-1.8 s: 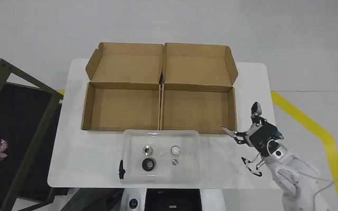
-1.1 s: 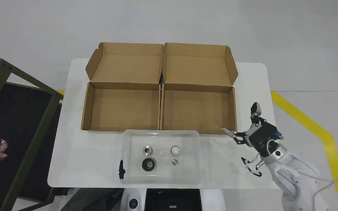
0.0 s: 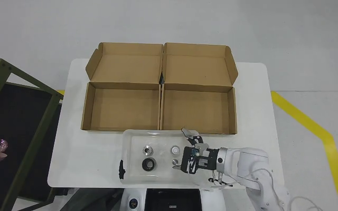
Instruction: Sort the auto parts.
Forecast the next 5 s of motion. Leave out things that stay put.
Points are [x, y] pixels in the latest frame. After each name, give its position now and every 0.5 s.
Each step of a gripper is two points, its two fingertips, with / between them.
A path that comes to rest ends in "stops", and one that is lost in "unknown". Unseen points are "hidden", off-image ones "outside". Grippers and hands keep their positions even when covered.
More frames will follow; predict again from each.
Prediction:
small white bottle: [175, 150] [175, 150] [175, 150] [174, 150] [171, 150] [168, 145] [175, 130] [181, 113] [179, 103] [178, 98] [178, 98]
robot's right gripper: [174, 169]/[182, 130] [169, 175]/[175, 136] [170, 165]/[175, 139] [171, 157]/[174, 142] [167, 155]/[169, 143] [163, 152]/[165, 139] [172, 135]/[176, 122] [177, 118]/[182, 106] [174, 104]/[179, 93] [174, 99]/[178, 90] [173, 100]/[177, 92]

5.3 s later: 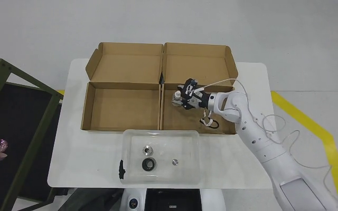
small metal fitting: [175, 162] [175, 162] hidden hidden hidden hidden [175, 162] [174, 160] [166, 152] [164, 143] [168, 133]
robot's right gripper: [172, 102]/[178, 89] [173, 110]/[183, 81] [169, 144]/[174, 110] [170, 171]/[172, 133] [170, 176]/[171, 141] [173, 172]/[174, 141] [173, 170]/[174, 146] [173, 162]/[173, 158] [162, 155]/[162, 151] [161, 143]/[161, 139] [166, 135]/[167, 130]

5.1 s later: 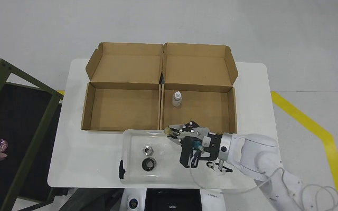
small metal fitting: [169, 131] [182, 119] [189, 108] hidden hidden hidden [191, 103] stops
robot's right gripper: [168, 133]/[169, 128] [179, 120]/[180, 116] [185, 107]/[186, 104] [188, 104]/[189, 101] [189, 105]/[190, 102] [186, 109]/[191, 94] [179, 122]/[183, 104] [159, 143]/[160, 123] [149, 153]/[148, 134] [149, 156]/[147, 138] [151, 155]/[149, 138]

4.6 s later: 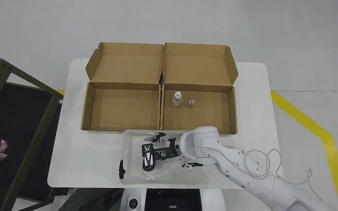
silver metal bushing: hidden hidden hidden hidden [145, 149] [142, 146] [142, 136] [143, 127] [143, 116] hidden hidden
robot's right gripper: [149, 155]/[148, 137] [151, 156]/[149, 138] [149, 156]/[147, 140] [147, 158]/[144, 141] [145, 155]/[144, 145] [139, 154]/[138, 143] [135, 147]/[134, 135] [141, 132]/[142, 120] [140, 121]/[141, 110] [137, 108]/[139, 98] [137, 104]/[139, 94]

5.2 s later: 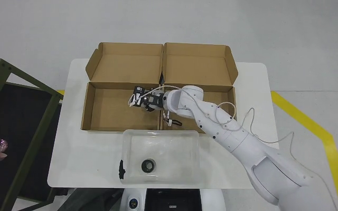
black ring bushing: [148, 166] [148, 166] [148, 166] [148, 166] [148, 166] [148, 166] [148, 166] [148, 166] [148, 166] [147, 165] [141, 165]
robot's right gripper: [139, 103]/[141, 94] [140, 102]/[143, 94] [138, 103]/[141, 89] [128, 107]/[131, 90] [127, 138]/[127, 118] [134, 161]/[132, 141] [144, 173]/[142, 153] [148, 176]/[145, 155] [149, 176]/[145, 152] [147, 175]/[142, 152] [141, 173]/[138, 157]

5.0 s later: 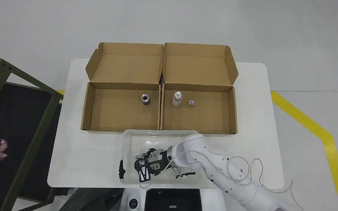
black ring bushing: [141, 165] [137, 159] [136, 148] [136, 136] [136, 121] [139, 112] [142, 111] stops
robot's right gripper: [141, 173]/[138, 157] [137, 168]/[134, 152] [137, 155]/[136, 138] [136, 148]/[136, 130] [134, 129]/[135, 112] [137, 119]/[139, 104] [140, 118]/[142, 104] [141, 118]/[143, 105] [141, 121]/[143, 101] [133, 118]/[136, 95] [145, 121]/[151, 93]

